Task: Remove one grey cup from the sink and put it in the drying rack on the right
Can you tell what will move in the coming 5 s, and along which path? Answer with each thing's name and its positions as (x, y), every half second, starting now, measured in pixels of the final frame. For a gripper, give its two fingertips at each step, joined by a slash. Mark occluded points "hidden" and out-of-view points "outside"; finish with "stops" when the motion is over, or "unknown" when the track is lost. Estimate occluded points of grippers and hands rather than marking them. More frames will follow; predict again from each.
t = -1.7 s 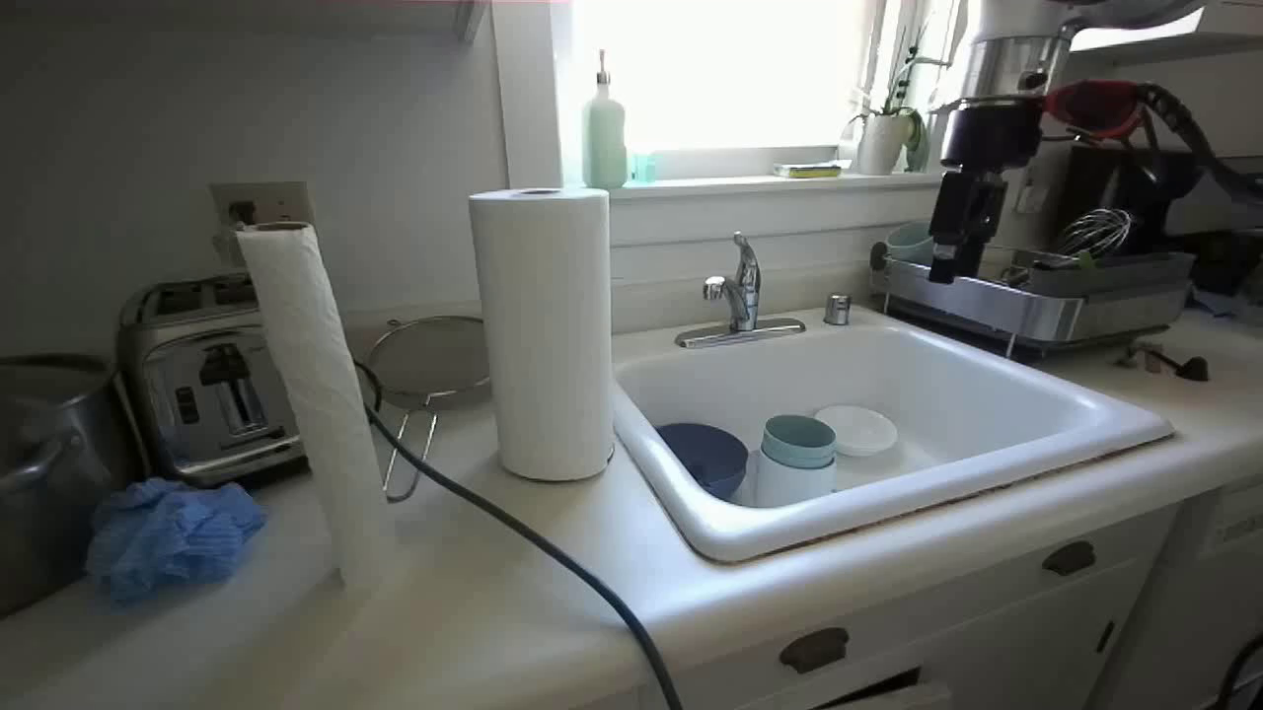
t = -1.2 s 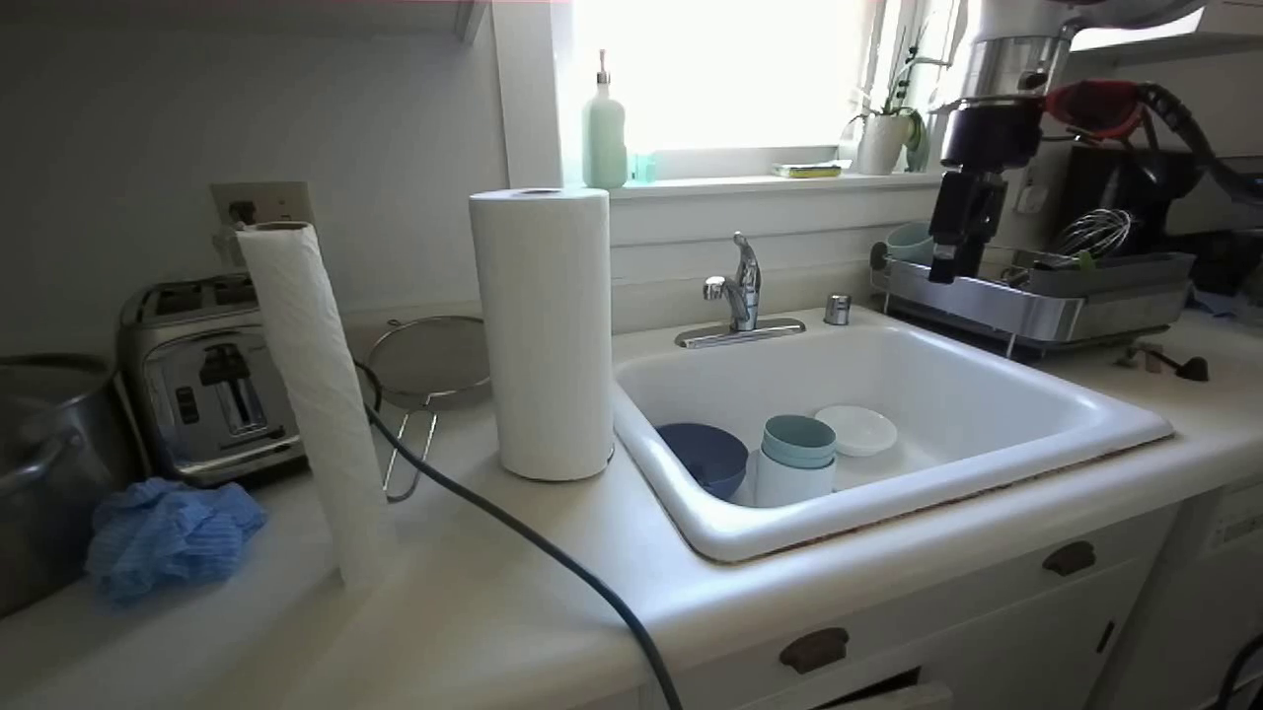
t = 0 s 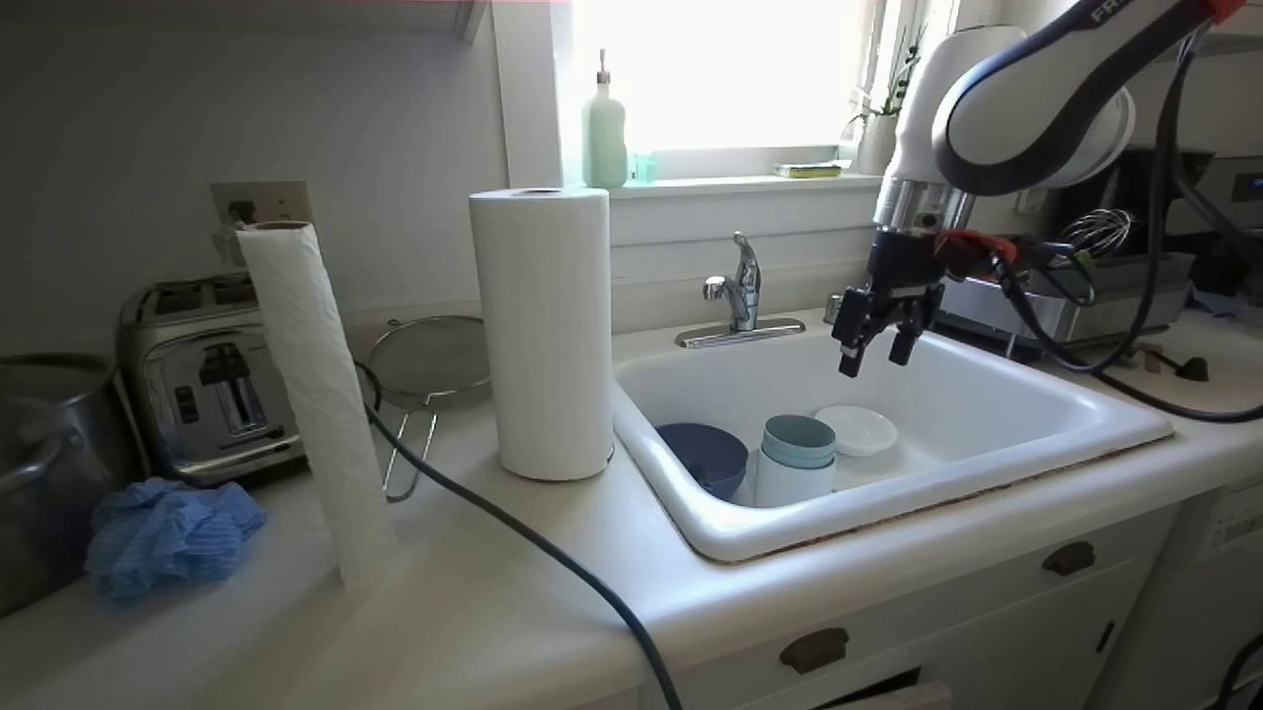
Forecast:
grey-blue plastic cup: (795, 471) (795, 471) (795, 471) (795, 471) (795, 471) (794, 471) (791, 469) (790, 459) (787, 443) (787, 439) (795, 403)
gripper: (896, 364)/(850, 375) (873, 390)/(834, 398) (852, 413)/(817, 420) (839, 422)/(809, 426) (833, 427)/(807, 429) (829, 434)/(810, 436) (823, 436)/(820, 436) (820, 418)/(818, 418) (817, 406)/(815, 406) (816, 402)/(814, 402) (824, 378)/(822, 378)

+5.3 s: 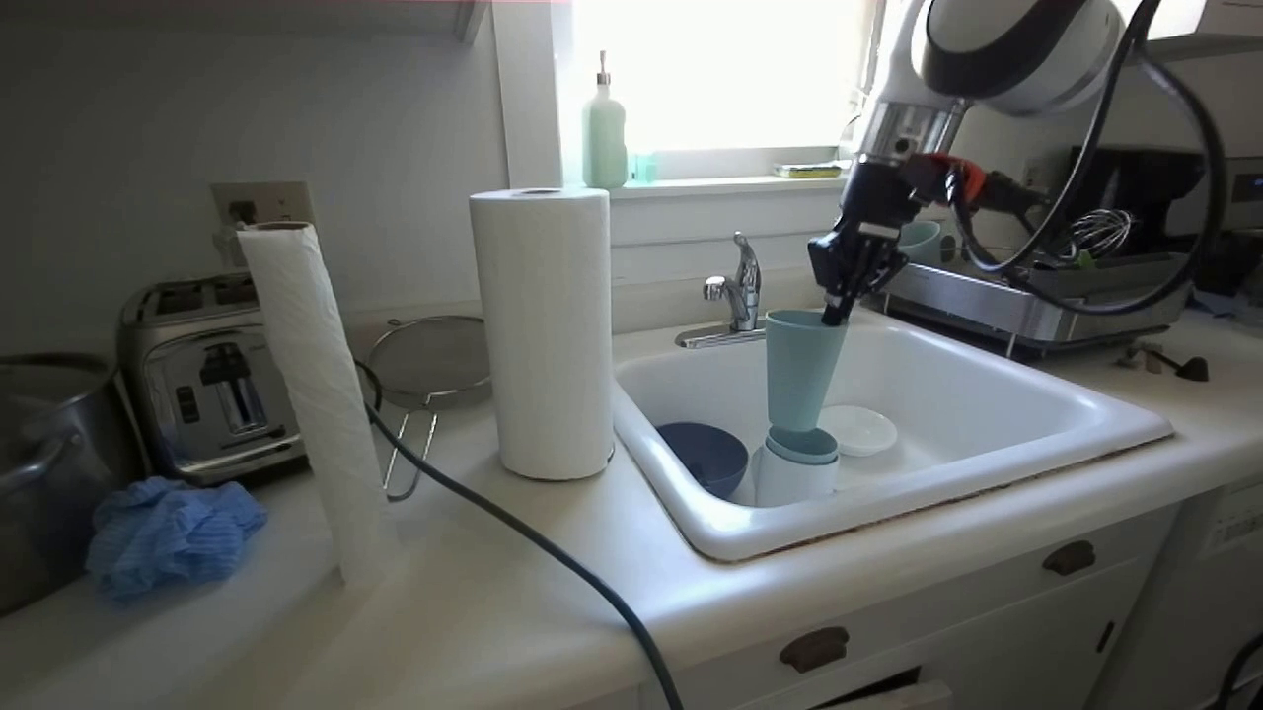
grey-blue plastic cup: (801, 369) (839, 300) (877, 232) (922, 192) (971, 199) (1006, 207) (989, 233) (981, 255) (981, 258) (979, 267) (984, 278)
gripper: (834, 330)/(831, 330) (858, 249)/(855, 249) (908, 192)/(905, 192) (946, 153)/(944, 154) (998, 158)/(995, 159) (1032, 169)/(1029, 170) (1009, 198)/(1007, 199) (1001, 224)/(999, 226) (999, 224)/(997, 225) (995, 230)/(993, 231) (995, 234)/(969, 246)

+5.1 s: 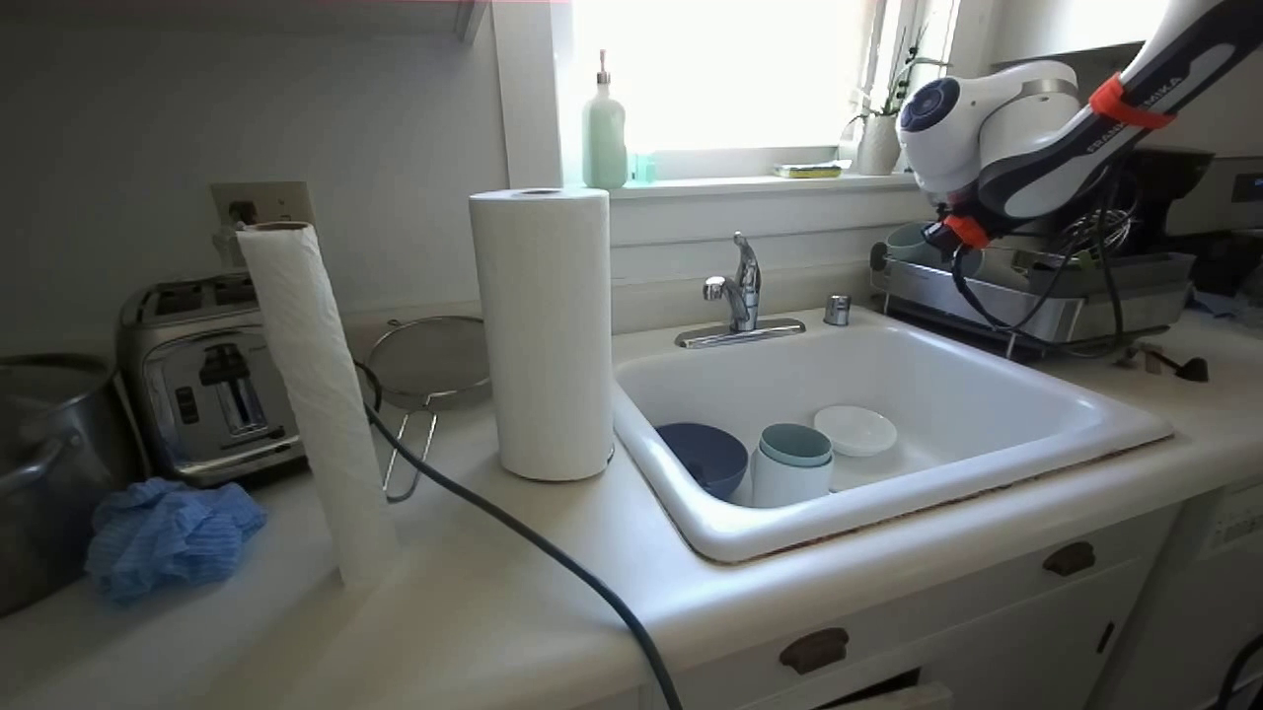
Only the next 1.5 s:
grey-blue plastic cup: (985, 280) (1011, 293) stops
gripper: (994, 234)/(965, 248) (988, 224)/(932, 250) (939, 249)/(882, 269) (904, 253)/(845, 266)

